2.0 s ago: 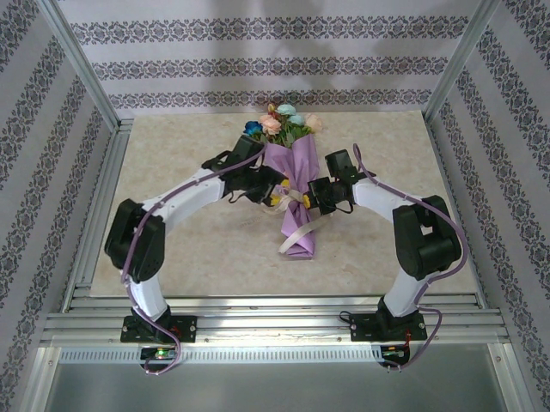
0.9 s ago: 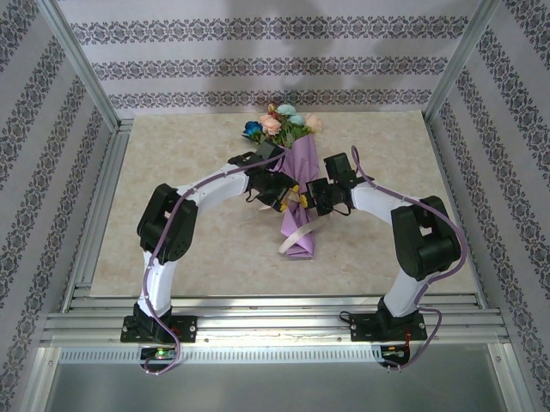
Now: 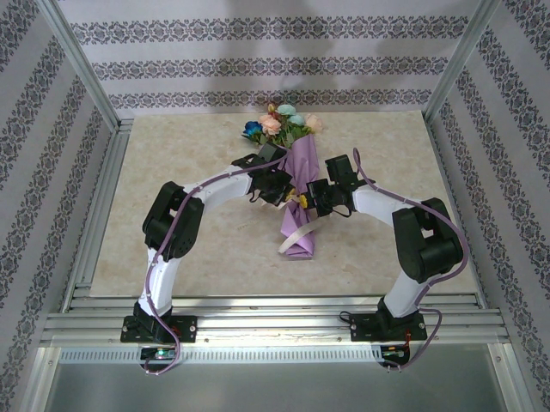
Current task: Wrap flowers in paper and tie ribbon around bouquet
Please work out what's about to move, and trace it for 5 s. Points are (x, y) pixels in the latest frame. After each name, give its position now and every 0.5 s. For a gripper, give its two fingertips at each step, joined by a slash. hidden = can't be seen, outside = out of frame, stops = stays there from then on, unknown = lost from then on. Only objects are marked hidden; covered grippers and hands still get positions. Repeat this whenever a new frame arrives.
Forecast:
robot's left gripper: (289, 195)/(290, 193) (289, 195)/(289, 195) (290, 189)/(290, 189) (290, 191)/(290, 191) (290, 190)/(290, 190) (290, 189)/(290, 189) (290, 189)/(290, 189) (290, 189)/(290, 189) (291, 188)/(291, 188) (289, 193)/(292, 186) (277, 202)/(280, 185)
robot's right gripper: (301, 201)/(301, 202) (301, 196)/(301, 196) (301, 198)/(301, 198) (302, 199)/(303, 204) (308, 182)/(308, 187) (299, 187)/(299, 194) (300, 189)/(300, 197) (300, 191)/(300, 194) (302, 185)/(302, 185) (303, 178)/(303, 179) (308, 179)/(308, 179)

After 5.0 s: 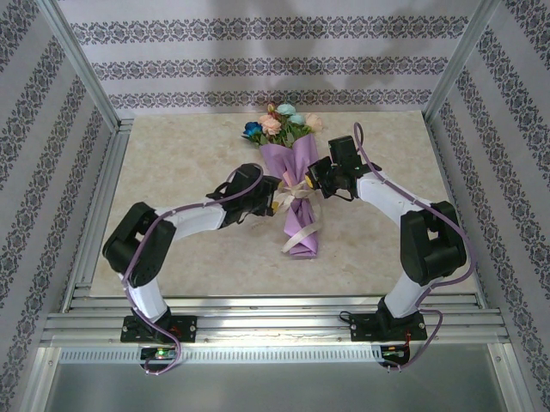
robot's left gripper: (277, 202)/(280, 186) (276, 217)/(277, 199) (279, 209)/(280, 202) (263, 200)/(263, 200) (266, 208)/(266, 208) (266, 213)/(266, 213) (260, 209)/(260, 209) (276, 208)/(277, 191) (279, 211)/(281, 195) (279, 205)/(280, 199) (271, 198)/(271, 198)
robot's right gripper: (308, 178)/(308, 179) (308, 179)/(308, 179) (308, 180)/(308, 180) (315, 176)/(315, 177) (337, 191)/(337, 192) (351, 196)/(351, 196) (353, 196)/(353, 196) (347, 197)/(347, 201) (323, 187)/(323, 202) (318, 189)/(317, 200) (322, 190)/(322, 190)

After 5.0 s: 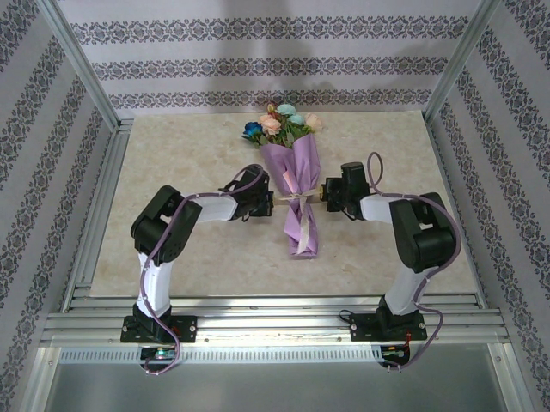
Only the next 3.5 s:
robot's left gripper: (271, 198)/(271, 198) (271, 196)/(271, 196) (264, 197)/(264, 197) (264, 198)/(264, 197) (250, 199)/(252, 177) (191, 175)/(208, 149) (146, 222)/(177, 214) (156, 211)/(184, 207)
robot's right gripper: (322, 190)/(322, 191) (334, 192)/(334, 192) (332, 194)/(332, 194) (333, 195)/(333, 195) (344, 179)/(349, 206) (385, 164)/(409, 186) (358, 201)/(388, 205) (360, 197)/(388, 199)

